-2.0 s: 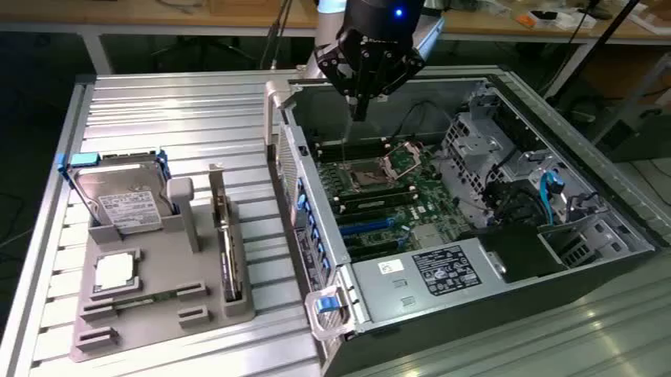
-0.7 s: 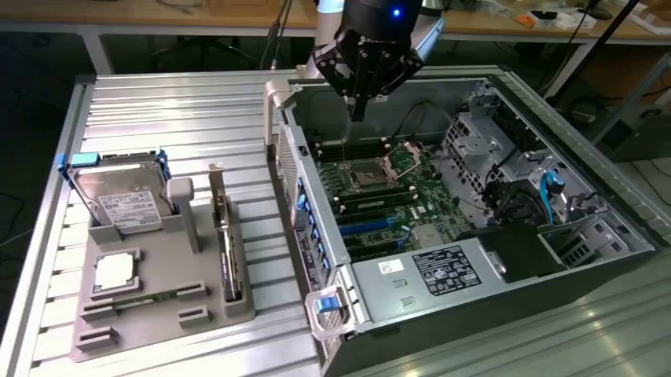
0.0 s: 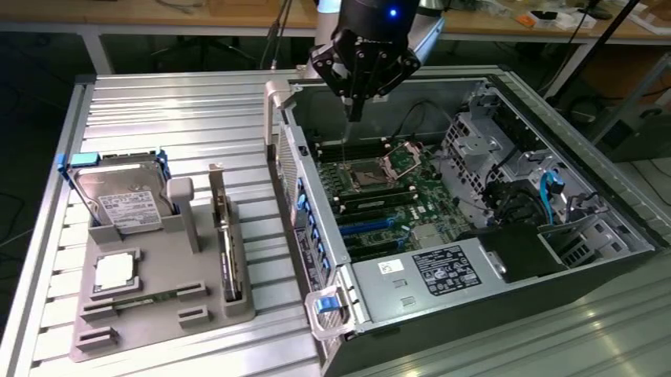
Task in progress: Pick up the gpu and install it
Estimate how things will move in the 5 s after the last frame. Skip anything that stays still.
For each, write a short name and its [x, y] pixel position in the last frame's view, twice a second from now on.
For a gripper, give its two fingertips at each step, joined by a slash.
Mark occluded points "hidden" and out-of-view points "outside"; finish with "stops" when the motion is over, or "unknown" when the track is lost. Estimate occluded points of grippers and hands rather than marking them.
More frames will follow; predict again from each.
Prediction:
gripper: [352, 116]/[351, 116] [350, 116]/[349, 116] [348, 117]/[347, 117] [346, 117]/[345, 117] [342, 118]/[341, 118] [336, 119]/[336, 119] [332, 119]/[332, 119] [328, 120]/[328, 120] [324, 121]/[324, 121] [320, 121]/[320, 121] [317, 122]/[316, 122]

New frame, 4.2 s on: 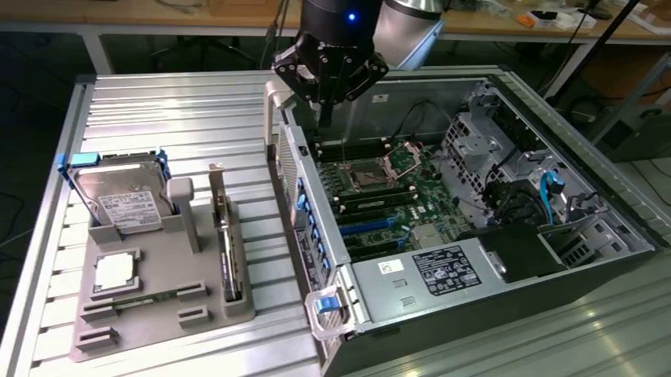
gripper: [323, 121]/[322, 121] [319, 122]/[318, 122] [315, 123]/[314, 123] [310, 124]/[309, 124] [305, 125]/[305, 125] [300, 126]/[300, 126] [294, 128]/[293, 128] [290, 129]/[289, 129] [282, 133]/[282, 133] [276, 136]/[276, 136] [271, 139]/[271, 139]

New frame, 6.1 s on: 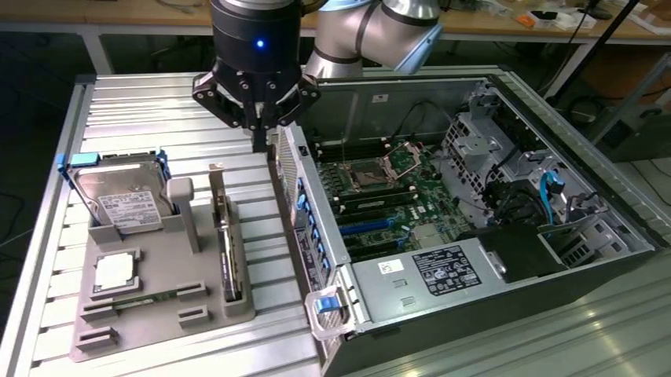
gripper: [261, 145]/[260, 145] [256, 147]/[256, 148] [252, 151]/[252, 151] [248, 154]/[248, 154] [244, 156]/[243, 156] [238, 159]/[238, 159] [224, 163]/[224, 163] [215, 166]/[215, 166] stops

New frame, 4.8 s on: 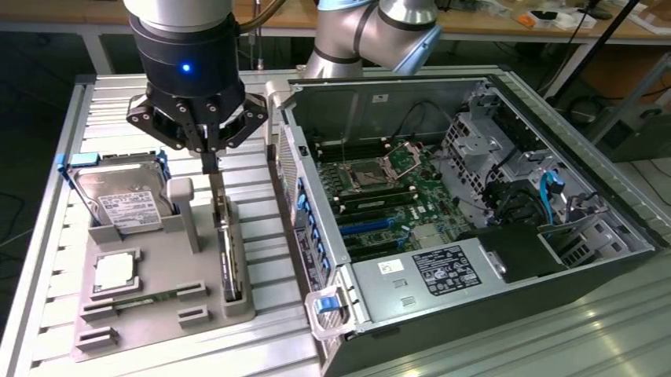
gripper: [212, 166]/[211, 166] [214, 166]/[210, 167] [226, 165]/[197, 167] [234, 164]/[188, 166] [234, 164]/[188, 166] [234, 164]/[188, 167] [235, 167]/[188, 169] [235, 169]/[188, 171] [235, 170]/[189, 173] stops

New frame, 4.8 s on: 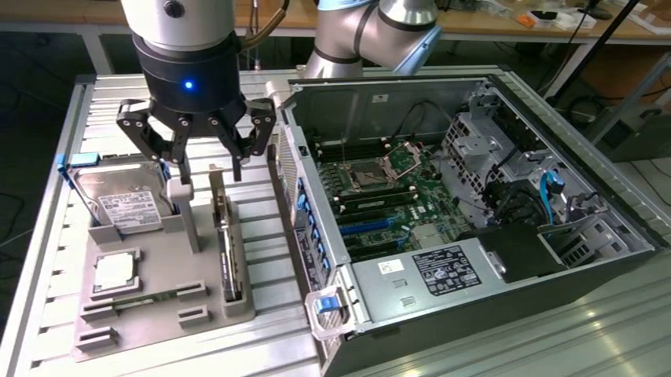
gripper: [235, 173]/[190, 176] [235, 175]/[190, 178] [236, 178]/[191, 181] [236, 181]/[191, 184] [237, 186]/[193, 189] [238, 191]/[194, 195] [239, 195]/[195, 199] [241, 203]/[198, 206] [244, 208]/[200, 213] [246, 213]/[202, 218] [248, 220]/[205, 226]

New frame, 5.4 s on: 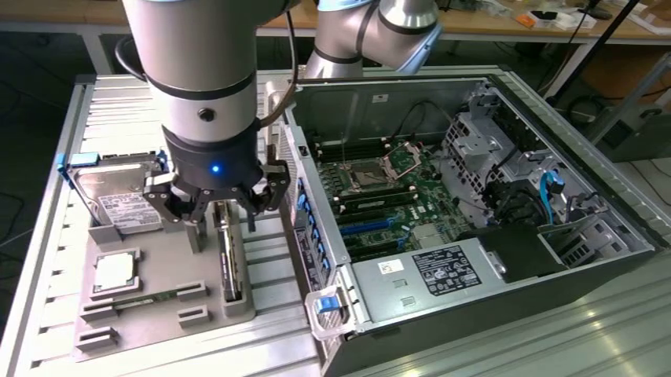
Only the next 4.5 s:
gripper: [249, 224]/[206, 230] [250, 228]/[207, 234] [248, 233]/[207, 239] [247, 236]/[206, 242] [247, 238]/[206, 245] [246, 241]/[206, 248] [245, 243]/[205, 250] stops

